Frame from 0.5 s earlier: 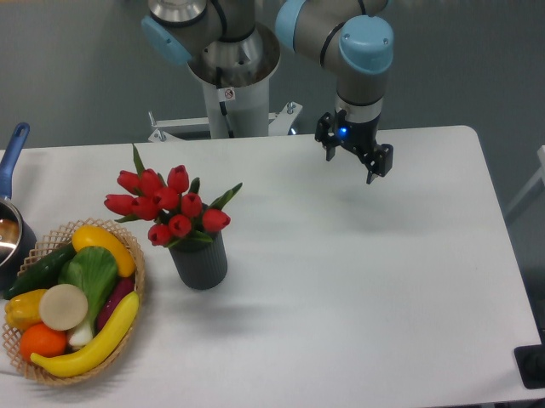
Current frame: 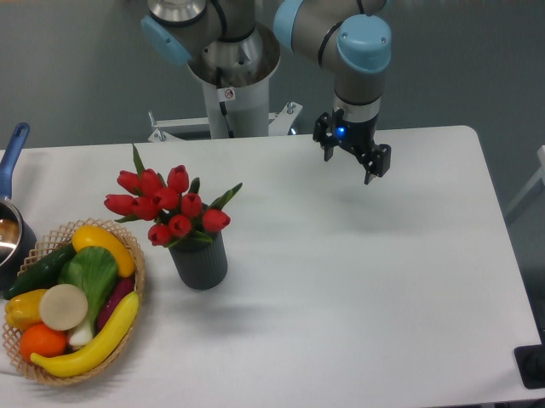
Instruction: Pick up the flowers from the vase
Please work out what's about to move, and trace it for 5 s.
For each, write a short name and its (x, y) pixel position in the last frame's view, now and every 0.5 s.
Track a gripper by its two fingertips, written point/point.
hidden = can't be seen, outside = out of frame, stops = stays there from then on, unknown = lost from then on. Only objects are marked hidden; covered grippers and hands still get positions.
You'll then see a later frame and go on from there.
gripper: (365, 180)/(328, 159) (342, 193)/(306, 171) (310, 205)/(272, 181) (273, 212)/(234, 182) (250, 215)/(212, 180) (232, 236)/(197, 198) (212, 237)/(179, 198) (202, 236)/(171, 197) (189, 236)/(163, 201) (178, 228)/(167, 214) (177, 227)/(167, 213)

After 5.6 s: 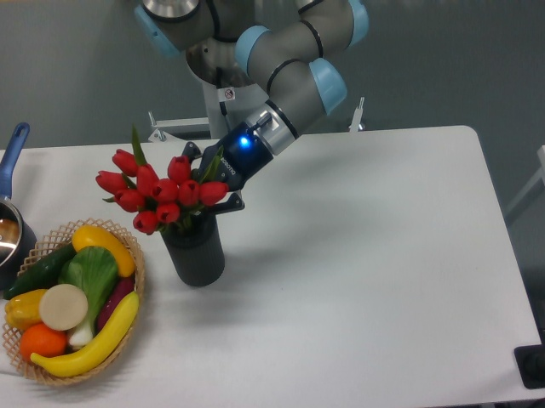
red tulip bouquet: (164, 192) (168, 181) (176, 165) (192, 149) (200, 139) (222, 129) (258, 129) (286, 170) (302, 217) (307, 263) (310, 275)
gripper: (177, 220)/(166, 207) (180, 211)/(168, 196) (185, 197)/(172, 182) (199, 186)/(183, 170) (203, 180)/(188, 164) (213, 172)/(197, 155) (266, 168)/(247, 152) (324, 204)/(304, 194) (341, 221)/(321, 215) (327, 257)/(312, 252) (341, 274)/(323, 269)

